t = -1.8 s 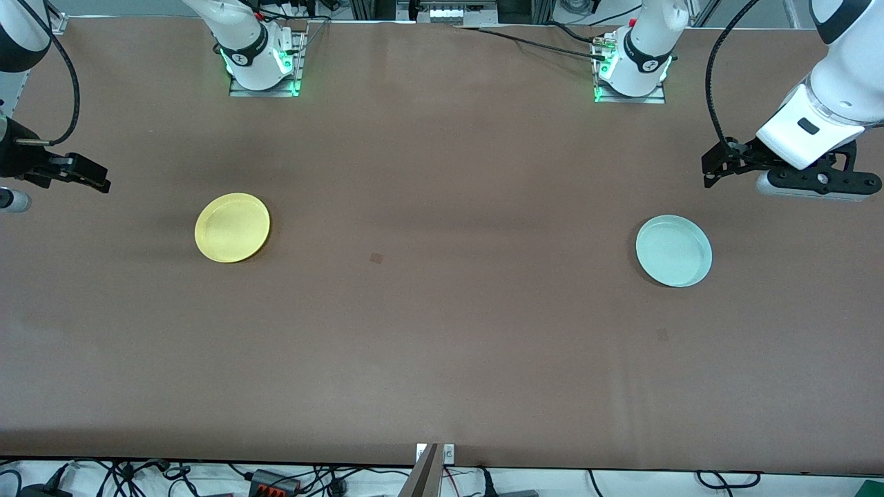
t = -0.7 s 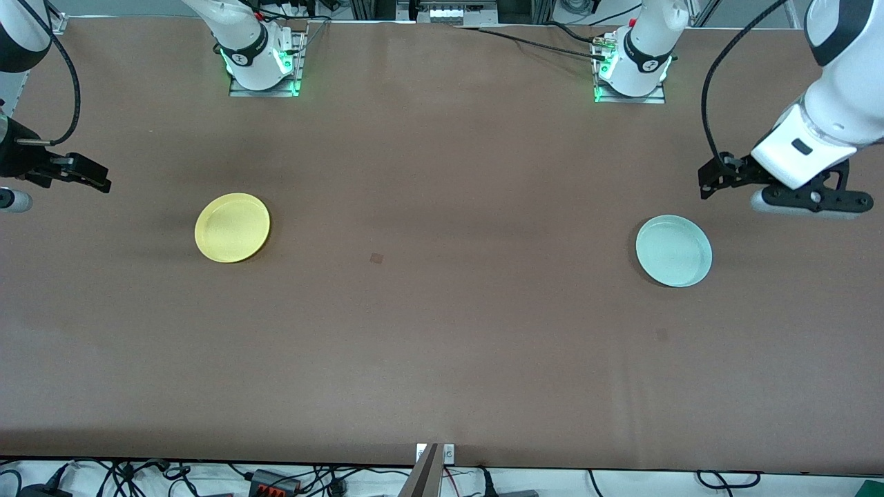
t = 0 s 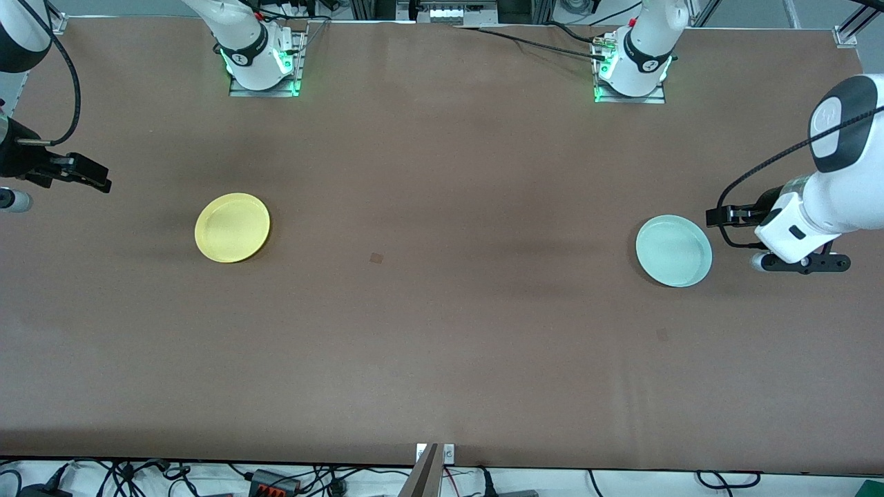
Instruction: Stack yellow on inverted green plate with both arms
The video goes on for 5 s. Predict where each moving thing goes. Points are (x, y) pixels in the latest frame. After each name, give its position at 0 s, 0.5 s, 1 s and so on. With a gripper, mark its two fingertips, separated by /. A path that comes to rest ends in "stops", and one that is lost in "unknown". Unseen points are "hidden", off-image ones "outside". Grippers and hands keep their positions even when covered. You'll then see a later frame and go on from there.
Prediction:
pale green plate: (674, 250) (674, 250) (674, 250) (674, 250) (674, 250) (680, 258) (687, 268) (688, 270) (674, 265) (626, 267) (581, 266)
robot's left gripper: (710, 222)/(758, 221) (729, 225)/(771, 224) (715, 242)/(748, 247) (691, 250)/(718, 254) (697, 252)/(712, 254) (705, 255)/(705, 255) (718, 268)/(719, 268) (737, 275)/(738, 275) (721, 263)/(723, 263) (660, 242)/(662, 242) (605, 239)/(606, 239)
robot's right gripper: (52, 183)/(106, 188) (63, 187)/(115, 191) (103, 205)/(151, 207) (128, 220)/(172, 222) (151, 230)/(188, 235) (172, 220)/(207, 225) (181, 218)/(214, 222) (188, 218)/(211, 221) (194, 217)/(208, 220) (199, 218)/(203, 219) (198, 222)/(199, 222)

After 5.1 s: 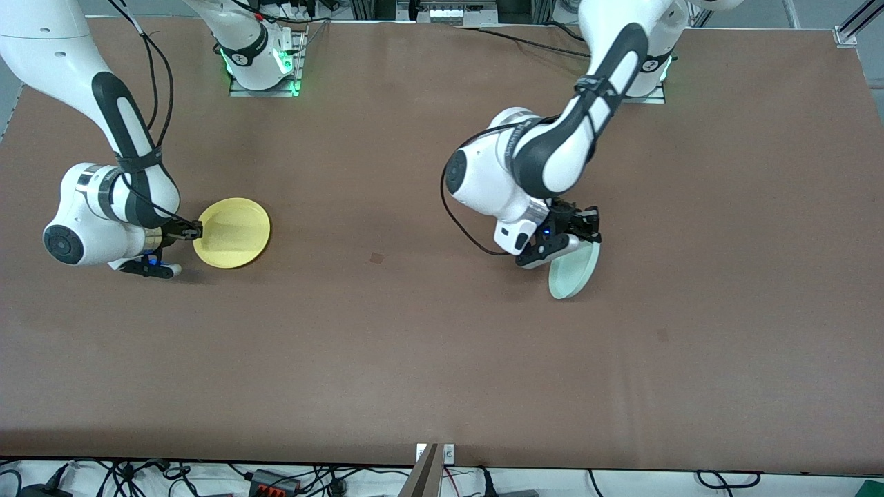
yellow plate: (232, 232) (217, 249) (216, 251) (215, 253) (217, 256) (262, 261) (311, 265) (389, 264) (467, 264) (497, 262) (505, 259)
pale green plate: (575, 265) (556, 262) (539, 260) (522, 259) (505, 257) (504, 258) (503, 260) (503, 260) (503, 260) hidden hidden
robot's left gripper: (599, 239)/(600, 238) (576, 235)/(577, 235) (573, 232)/(575, 230) (523, 246)/(548, 232) (461, 241)/(498, 229) (481, 253)/(523, 241) (566, 271)/(613, 266) (630, 275)/(681, 274) (653, 253)/(708, 256) (686, 233)/(741, 238) (720, 213)/(775, 217)
robot's right gripper: (196, 224)/(197, 224) (177, 235)/(178, 235) (160, 236)/(161, 236) (174, 242)/(175, 242) (170, 244)/(171, 244) (186, 250)/(188, 250) (268, 256)/(269, 256) (370, 257)/(371, 257) (442, 248)/(443, 249) (463, 241)/(464, 241) (472, 239)/(473, 240)

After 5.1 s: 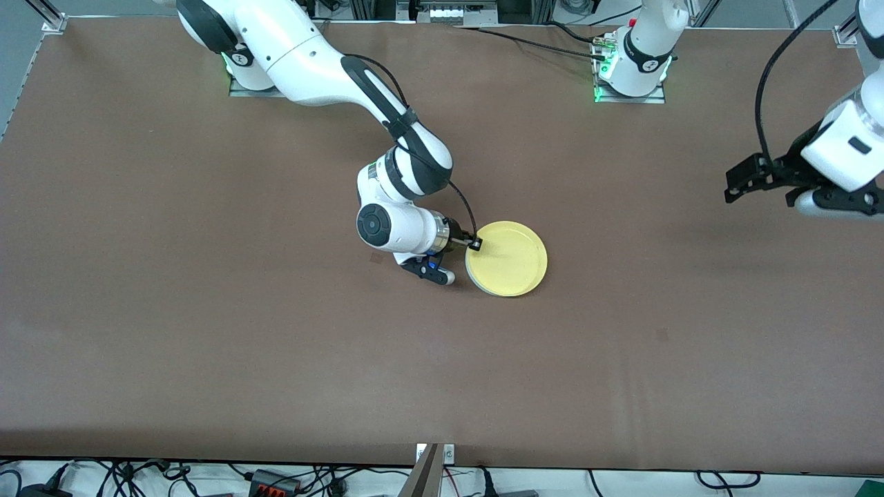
robot's left gripper: (728, 198)/(784, 202) (725, 188)/(780, 191) (723, 187)/(778, 191) (721, 187)/(777, 191) (721, 186)/(776, 191) (721, 186)/(776, 191) (716, 186)/(771, 191) (715, 185)/(770, 190) (714, 184)/(769, 190) (715, 184)/(770, 189) (724, 186)/(779, 191)
robot's right gripper: (472, 239)/(473, 239) (471, 238)/(474, 239) (459, 236)/(483, 246) (347, 260)/(384, 273) (257, 270)/(297, 284) (188, 271)/(229, 288) (123, 253)/(168, 268) (45, 226)/(98, 236) (19, 210)/(75, 217) (40, 194)/(94, 201) (40, 186)/(94, 193)

